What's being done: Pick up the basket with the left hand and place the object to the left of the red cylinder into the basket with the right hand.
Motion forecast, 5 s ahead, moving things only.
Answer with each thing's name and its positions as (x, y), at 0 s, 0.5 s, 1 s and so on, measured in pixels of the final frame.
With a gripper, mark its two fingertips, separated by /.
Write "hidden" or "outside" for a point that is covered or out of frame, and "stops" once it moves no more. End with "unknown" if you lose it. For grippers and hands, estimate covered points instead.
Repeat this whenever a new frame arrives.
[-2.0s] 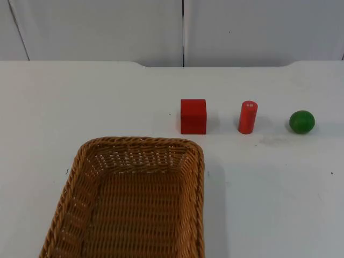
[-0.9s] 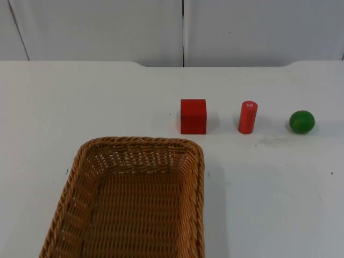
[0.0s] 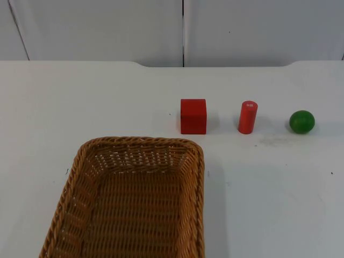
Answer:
left black gripper: outside outside outside outside outside (8, 191)/(0, 199) (28, 194)/(7, 202) (60, 199)/(18, 207) (89, 207)/(28, 215) (89, 222)/(38, 227) (84, 228)/(52, 229)

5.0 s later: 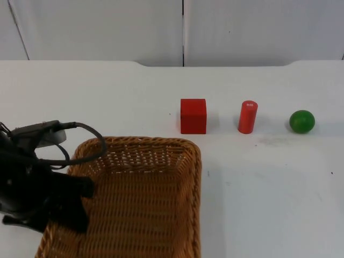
brown wicker basket: (124, 203) (115, 204) (82, 182) (72, 173) (63, 164) stops
left black gripper: (84, 228)/(52, 229) (75, 228)/(58, 224) (42, 195)/(24, 191) (25, 180)/(13, 178) (7, 166)/(2, 165) (4, 163)/(0, 163) (4, 163)/(0, 163) (4, 163)/(0, 163) (4, 163)/(0, 163) (5, 165)/(0, 164) (6, 166)/(0, 165)

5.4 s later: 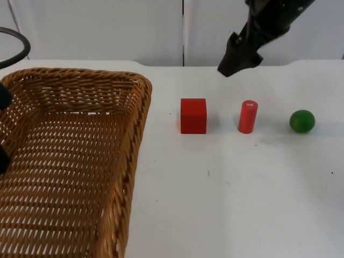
red cube: (193, 116) (193, 116) (193, 116) (193, 116) (193, 116) (196, 113) (205, 69) (225, 25) hidden hidden hidden
right black gripper: (222, 73)/(229, 52) (199, 101)/(209, 75) (190, 120)/(199, 91) (184, 135)/(195, 103) (179, 135)/(191, 103) (184, 127)/(191, 105) (192, 85)/(198, 63) (209, 43)/(214, 21) outside outside outside

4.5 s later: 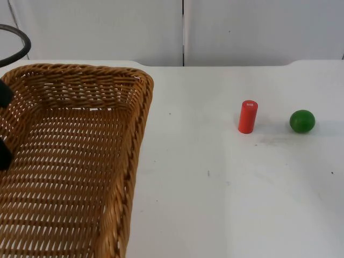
red cube: hidden hidden (131, 45) (113, 67) (98, 86) (98, 108) (98, 127) (98, 130) (98, 130) (99, 129) (101, 128)
left black gripper: (9, 164)/(0, 163) (9, 164)/(0, 163) (9, 164)/(0, 163) (9, 164)/(0, 163) (10, 163)/(0, 162) (10, 163)/(0, 162) (10, 163)/(0, 162) (10, 163)/(0, 162) (10, 163)/(0, 162) (11, 162)/(1, 161) (15, 160)/(2, 159)
right black gripper: outside outside (109, 67)/(114, 35) (88, 88)/(91, 54) (71, 105)/(74, 70) (68, 125)/(72, 93) (58, 130)/(62, 96) (94, 102)/(102, 67) (177, 74)/(187, 45) (241, 62)/(250, 41) (253, 57)/(263, 37)

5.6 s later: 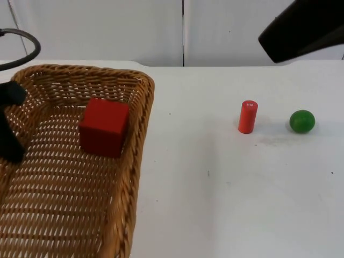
brown wicker basket: (69, 164) (74, 168) (79, 173) (82, 176) stops
red cube: (104, 127) (111, 135) (117, 142) (121, 146) stops
left black gripper: (20, 158)/(4, 157) (34, 163)/(18, 161) (48, 168)/(33, 165) (57, 171)/(42, 167) (62, 164)/(33, 166) (60, 128)/(13, 138) (35, 63)/(0, 73) (13, 13)/(0, 24) outside outside outside
right black gripper: (268, 52)/(279, 32) (268, 53)/(280, 33) (268, 54)/(280, 34) (268, 54)/(280, 35) (268, 54)/(280, 35) (267, 53)/(278, 34) (265, 51)/(277, 31) (259, 38)/(270, 19) (257, 26)/(269, 7) (269, 18)/(281, 1) outside

